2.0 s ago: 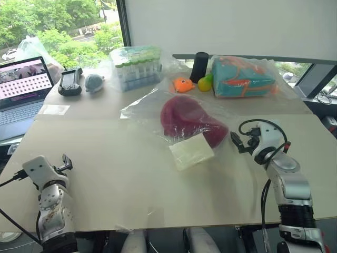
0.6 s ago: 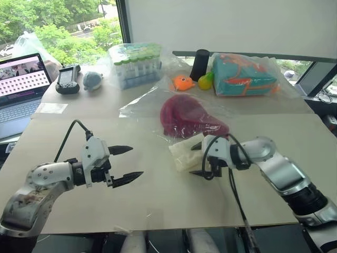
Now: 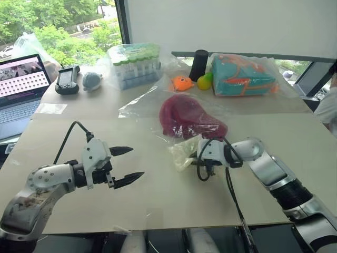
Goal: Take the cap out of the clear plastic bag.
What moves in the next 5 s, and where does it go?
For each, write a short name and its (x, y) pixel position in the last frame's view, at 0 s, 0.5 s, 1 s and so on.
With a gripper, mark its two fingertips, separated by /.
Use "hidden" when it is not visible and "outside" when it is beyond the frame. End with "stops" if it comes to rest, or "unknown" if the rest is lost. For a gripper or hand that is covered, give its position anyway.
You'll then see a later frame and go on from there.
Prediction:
pale yellow sponge: (190, 151) (189, 147) (189, 135) (190, 126) (234, 79) hidden hidden hidden (273, 123) (278, 125) (278, 125)
left gripper: (134, 149)/(145, 172) (133, 150)/(144, 173) (134, 150)/(145, 174) (134, 151)/(145, 174) (136, 153)/(146, 176) (137, 154)/(147, 178) (137, 154)/(147, 178) (137, 155)/(147, 179) (139, 153)/(149, 178) (143, 141)/(146, 164) (161, 130)/(163, 152)
right gripper: (189, 157)/(190, 163) (189, 150)/(186, 156) (188, 135)/(186, 140) (190, 124)/(189, 126) (224, 84)/(222, 88) (261, 110)/(257, 113) (255, 109)/(244, 116) (250, 109)/(232, 120) (233, 132)/(220, 148) (230, 142)/(217, 159) (238, 145)/(222, 162)

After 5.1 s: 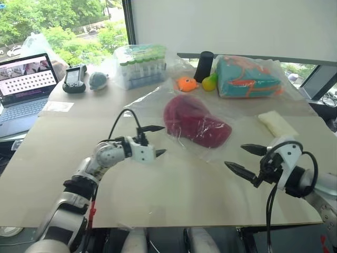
red baseball cap: (196, 121) (200, 122) (202, 120) (201, 112) (194, 112) (173, 116) (177, 116) (183, 115) (184, 115) (183, 115) (179, 117)
clear plastic bag: (185, 118) (189, 119) (189, 116) (187, 110) (180, 110) (163, 113) (167, 112) (173, 112) (174, 112) (173, 111) (168, 113)
pale yellow sponge: (278, 125) (282, 128) (281, 128) (281, 128) (272, 124) (269, 123) (274, 125) (281, 126) stops
left gripper: (165, 128)/(167, 150) (196, 129)/(193, 147) (196, 123)/(197, 132) (192, 121)/(193, 125) (179, 123)/(181, 126) (133, 131)/(132, 133) (125, 134)/(125, 142) (153, 136)/(154, 154) (178, 134)/(177, 151) (179, 141)/(178, 143) (172, 144)/(171, 146)
right gripper: (240, 146)/(224, 162) (240, 135)/(223, 153) (242, 133)/(223, 150) (242, 132)/(223, 149) (241, 133)/(222, 150) (230, 133)/(212, 150) (221, 132)/(204, 150) stops

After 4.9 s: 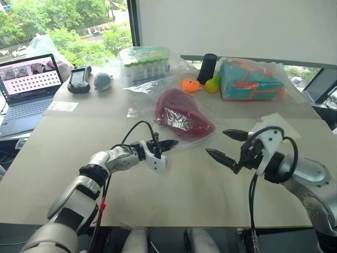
red baseball cap: (183, 115) (160, 127) (143, 132) (140, 129) (136, 130) (133, 130) (135, 129) (137, 128) (140, 126) (143, 121) (143, 121)
clear plastic bag: (173, 111) (151, 123) (137, 127) (134, 124) (130, 125) (127, 126) (130, 125) (133, 123) (134, 120) (137, 114) (137, 114)
pale yellow sponge: (281, 126) (276, 125) (275, 125) (277, 126) (274, 124) (270, 123) (274, 124) (277, 125) (277, 125) (275, 125) (273, 124)
left gripper: (179, 141)/(178, 143) (143, 156)/(142, 158) (117, 161)/(116, 168) (110, 148)/(107, 167) (93, 168)/(99, 189) (107, 137)/(123, 161) (120, 136)/(128, 149) (132, 134)/(134, 138) (136, 130)/(137, 132) (144, 114)/(144, 116) (143, 113)/(144, 115)
right gripper: (222, 132)/(205, 149) (217, 133)/(201, 151) (212, 135)/(198, 155) (207, 136)/(195, 156) (204, 137)/(194, 158) (203, 135)/(193, 155) (202, 133)/(191, 153) (201, 131)/(189, 151) (191, 130)/(181, 152) (162, 134)/(152, 157) (161, 128)/(153, 151)

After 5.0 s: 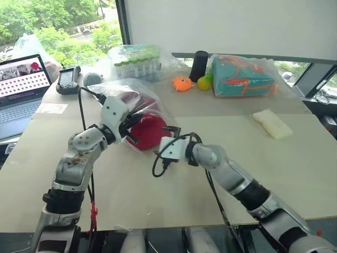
red baseball cap: (143, 121) (143, 120) (143, 120) (143, 119) (143, 119) (142, 119) (143, 116) (165, 95) (187, 73) (194, 76) (186, 93)
clear plastic bag: (137, 114) (137, 114) (137, 114) (137, 114) (137, 113) (138, 114) (138, 114) (143, 120) (148, 126) (154, 132) (153, 135)
left gripper: (143, 113)/(144, 115) (144, 114)/(144, 116) (143, 115)/(144, 117) (144, 115)/(144, 117) (142, 115)/(142, 118) (142, 117)/(142, 119) (143, 117)/(143, 119) (143, 127)/(143, 129) (144, 137)/(143, 140) (145, 149)/(144, 152) (144, 152)/(145, 163)
right gripper: (161, 128)/(153, 151) (153, 132)/(150, 146) (155, 141)/(151, 145) (162, 129)/(157, 148) (157, 130)/(153, 144) (163, 132)/(160, 140) (171, 132)/(169, 135) (194, 108)/(193, 112) (218, 84)/(217, 89) (223, 81)/(222, 85) (211, 104)/(207, 113)

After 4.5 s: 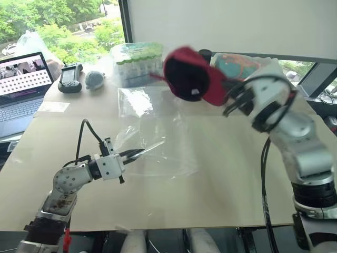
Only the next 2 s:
red baseball cap: (194, 76) (186, 93) (177, 111) (171, 124) (167, 122)
clear plastic bag: (154, 132) (153, 135) (152, 137) (151, 139) (139, 136)
left gripper: (145, 149)/(144, 152) (144, 152)/(145, 163) (143, 155)/(147, 174) (141, 160)/(146, 185) (85, 154)/(106, 167)
right gripper: (223, 81)/(222, 85) (211, 104)/(207, 113) (198, 127)/(191, 141) (192, 147)/(180, 166) (240, 134)/(222, 139)

